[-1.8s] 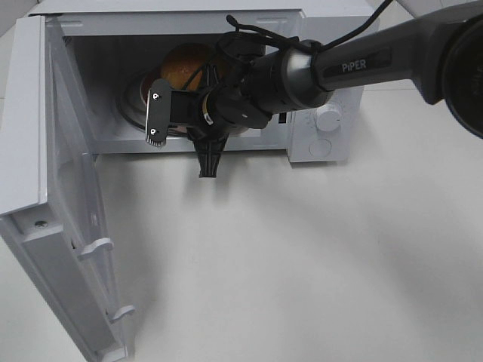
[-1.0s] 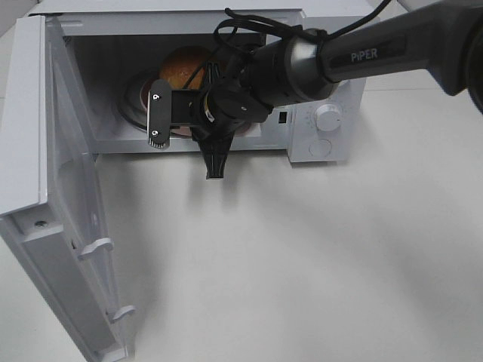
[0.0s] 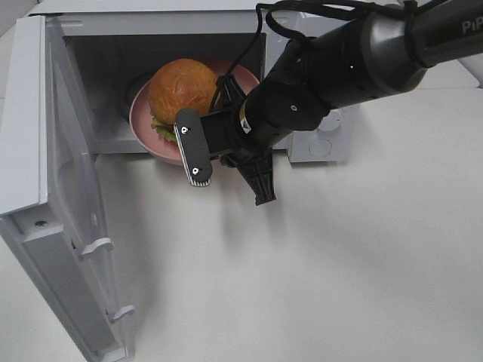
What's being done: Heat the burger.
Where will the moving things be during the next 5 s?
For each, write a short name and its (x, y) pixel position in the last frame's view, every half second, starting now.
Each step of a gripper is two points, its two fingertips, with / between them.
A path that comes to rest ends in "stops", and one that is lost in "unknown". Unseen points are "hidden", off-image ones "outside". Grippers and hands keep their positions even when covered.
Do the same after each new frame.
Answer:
burger: (184, 100) (205, 122) (236, 156) (264, 169) (295, 181) (325, 189) (348, 199) (391, 192) (408, 190) (396, 195) (396, 198)
pink plate: (197, 113) (217, 128) (254, 151) (287, 174) (315, 188) (343, 203) (364, 215) (401, 213) (420, 209) (419, 217) (419, 218)
right gripper: (225, 129)/(227, 137) (249, 147)/(252, 156) (286, 173)/(289, 182) (318, 195)/(320, 205) (346, 216)/(347, 225) (367, 233)/(366, 244) (384, 246)/(381, 256) (416, 242)/(412, 252) (429, 237)/(424, 246) (426, 244)/(422, 253) (442, 230)/(415, 259)

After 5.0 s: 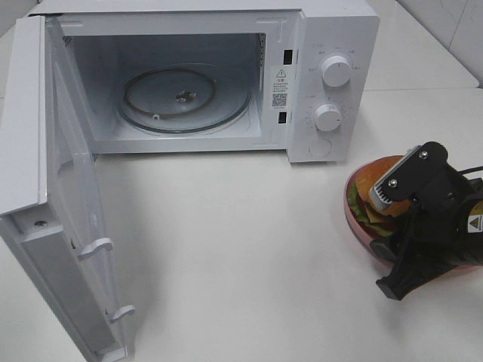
right gripper: (442, 230)/(415, 259) (477, 217)/(436, 262) (481, 237)/(470, 279) outside outside outside outside outside outside outside outside

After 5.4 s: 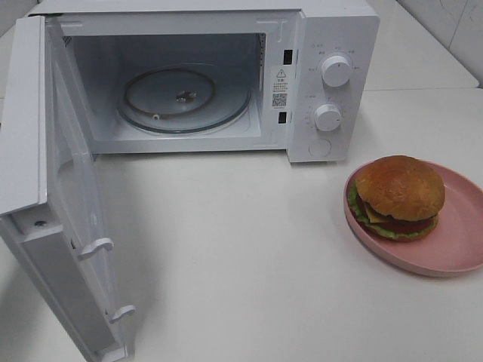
white microwave door: (63, 189) (136, 142) (167, 105) (169, 91) stops
left gripper: outside (91, 107)/(94, 114) (133, 103)/(136, 109) (206, 99)/(210, 105) (224, 102)/(228, 106) (203, 107)/(208, 108) (125, 99)/(131, 97) outside outside outside outside

